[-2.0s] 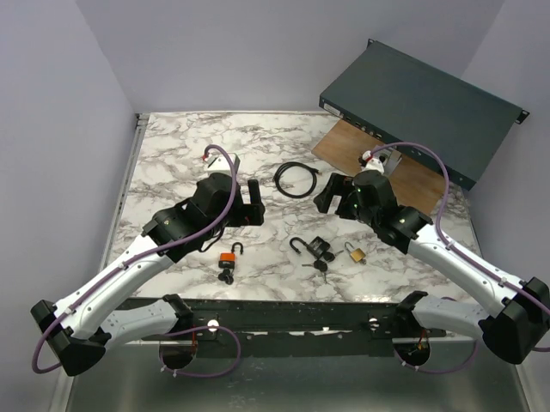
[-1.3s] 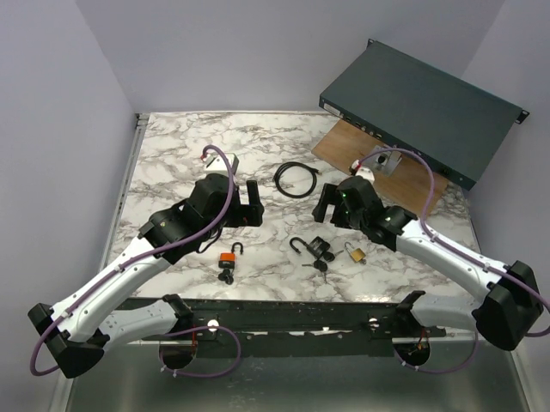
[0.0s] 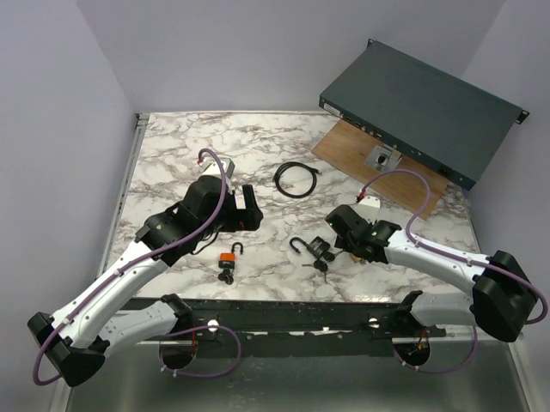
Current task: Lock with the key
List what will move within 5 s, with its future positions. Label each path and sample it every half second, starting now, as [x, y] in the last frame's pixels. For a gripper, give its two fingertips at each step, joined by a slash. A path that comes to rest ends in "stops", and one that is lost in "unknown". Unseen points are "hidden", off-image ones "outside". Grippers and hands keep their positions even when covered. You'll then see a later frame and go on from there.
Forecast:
brass padlock: [356, 253] [356, 253] [354, 253] [354, 254] [347, 246] [323, 234] [295, 221] [286, 223] [282, 225] [280, 226] [280, 217]
small silver key: [363, 262] hidden [358, 263] [356, 264] [347, 256] [326, 245] [302, 234] [295, 236] [291, 236] [290, 237] [291, 227]
robot's left gripper: [230, 214]/[262, 215] [231, 215]/[262, 215] [231, 215]/[262, 215] [233, 217]/[263, 216] [238, 220]/[267, 220] [266, 194]/[287, 207] [274, 190]/[274, 212] [276, 204]/[273, 218] [277, 207]/[275, 215] [278, 211]/[277, 215] [280, 204]/[280, 204]
robot's right gripper: [342, 239]/[357, 242] [346, 243]/[357, 246] [345, 243]/[350, 244] [344, 243]/[348, 243] [345, 238]/[346, 238] [312, 200]/[312, 200] [291, 207]/[291, 206] [286, 214]/[286, 214] [280, 213]/[280, 212] [278, 214]/[278, 213] [278, 214]/[279, 205]

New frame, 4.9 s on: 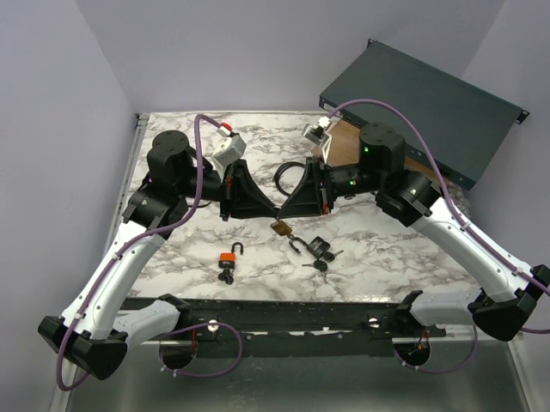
brass padlock: [280, 226] [278, 193] [276, 167] [273, 159] [272, 159] [272, 161] [271, 162] [272, 185] [275, 198] stops
small silver key: [290, 236] [291, 203] [292, 175] [290, 164] hidden hidden hidden hidden hidden hidden hidden
robot's left gripper: [279, 212]/[279, 212] [277, 180]/[277, 180] [267, 153]/[267, 153] [261, 145]/[261, 145] [261, 144]/[261, 144] [261, 145]/[261, 145] [259, 147]/[261, 147] [243, 156]/[253, 177] [267, 189]/[266, 210] [265, 197]/[265, 210] [267, 195]/[267, 200]
robot's right gripper: [278, 215]/[278, 213] [286, 210]/[295, 191] [281, 180]/[289, 159] [274, 171]/[277, 154] [272, 172]/[273, 160] [272, 168]/[273, 161] [269, 165]/[270, 164] [273, 190]/[273, 189] [278, 197]/[277, 196] stops

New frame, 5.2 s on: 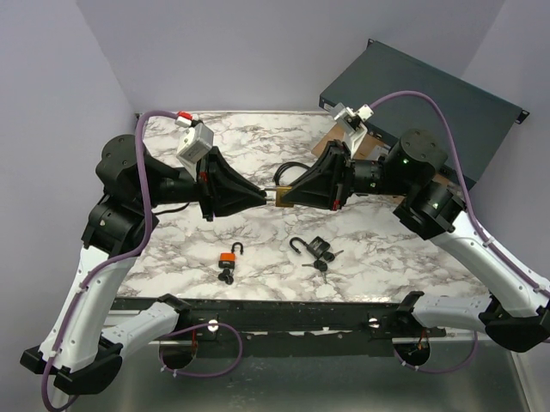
brass padlock: [279, 197] [281, 194] [284, 192] [283, 188] [278, 177] [271, 166] [269, 161] [269, 163] [269, 166] stops
robot's left gripper: [267, 195]/[267, 198] [267, 191]/[267, 192] [270, 190]/[270, 190] [273, 186]/[273, 186] [273, 174]/[273, 174] [265, 160]/[265, 160] [267, 159]/[268, 159] [268, 161]/[268, 161] [268, 165]/[269, 165] stops
robot's right gripper: [281, 194]/[281, 193] [282, 193]/[282, 192] [285, 191]/[285, 189] [283, 188]/[283, 187] [279, 179]/[279, 178] [267, 166]/[268, 165] [266, 162]/[267, 161] [266, 163]/[267, 162] stops

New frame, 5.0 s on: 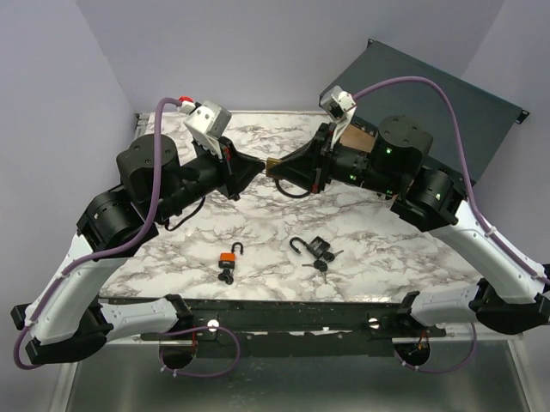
brass padlock: [271, 167] [267, 177] [272, 185] [268, 184] [271, 183] [274, 181] [276, 180] [277, 179] [269, 173] [258, 173] [255, 189]
robot's left gripper: [271, 167]/[272, 167] [263, 180]/[263, 180] [270, 187]/[270, 187] [259, 184]/[260, 184] [263, 185]/[263, 186] [266, 180]/[266, 181] [268, 176]/[268, 176] [269, 175]/[269, 175] [261, 168]/[261, 168] [248, 162]/[248, 162] [250, 185]/[250, 185]
robot's right gripper: [266, 167]/[267, 166] [259, 179]/[265, 171] [262, 202]/[278, 177] [296, 183]/[306, 157] [295, 195]/[288, 169] [295, 191]/[287, 172] [294, 189]/[288, 176] [290, 185]/[288, 180] [288, 179]/[288, 179] [295, 174]/[295, 173] [288, 185]/[288, 185]

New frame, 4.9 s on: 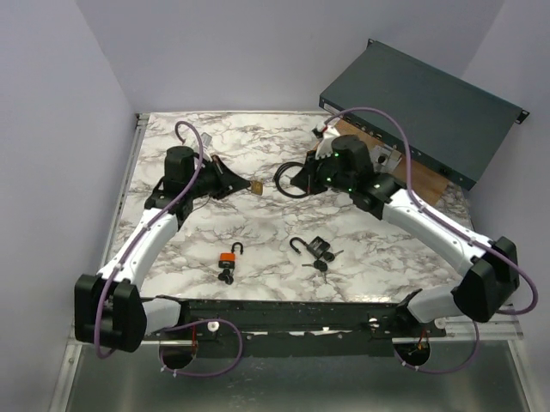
brass padlock: [254, 186] [257, 208] stops
robot's left gripper: [249, 183]/[249, 183] [252, 203]/[252, 203] [247, 205]/[251, 201] [231, 199]/[244, 189] [230, 202]/[244, 193] [236, 205]/[250, 199] [238, 207]/[252, 201] [239, 208]/[253, 202] [242, 217]/[256, 212] [260, 240]/[274, 236] [274, 251]/[284, 248]
robot's right gripper: [292, 182]/[292, 182] [276, 196]/[276, 196] [265, 199]/[265, 199] [257, 203]/[261, 202] [269, 201]/[288, 198] [311, 223]/[334, 228] [319, 235]/[342, 244] [312, 239]/[333, 247] [310, 239]/[329, 246] [309, 239]/[324, 243] [306, 240]/[320, 244]

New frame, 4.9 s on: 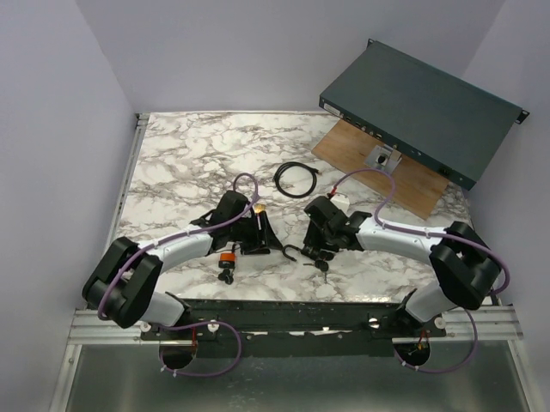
black padlock: [304, 251] [300, 251] [297, 251] [297, 248] [296, 236] [290, 207] [285, 183] [281, 179] stops
bunch of black-headed keys: [322, 263] [321, 263] [321, 263] [320, 260] [316, 245] [304, 221] [307, 200] stops
robot's left gripper: [271, 251]/[282, 247] [276, 250]/[284, 249] [281, 250]/[285, 250] [284, 251]/[287, 251] [286, 245]/[287, 245] [284, 202]/[285, 203] [273, 177]/[273, 177] [261, 169]/[261, 170] [256, 168]/[256, 168] stops
robot's right gripper: [307, 240]/[321, 244] [301, 241]/[315, 243] [300, 241]/[314, 242] [300, 239]/[313, 241] [300, 233]/[314, 234] [291, 176]/[317, 171] [299, 180]/[310, 146] [286, 199]/[284, 161] [283, 197]/[278, 166] [280, 193]/[278, 170] [281, 190]/[279, 172]

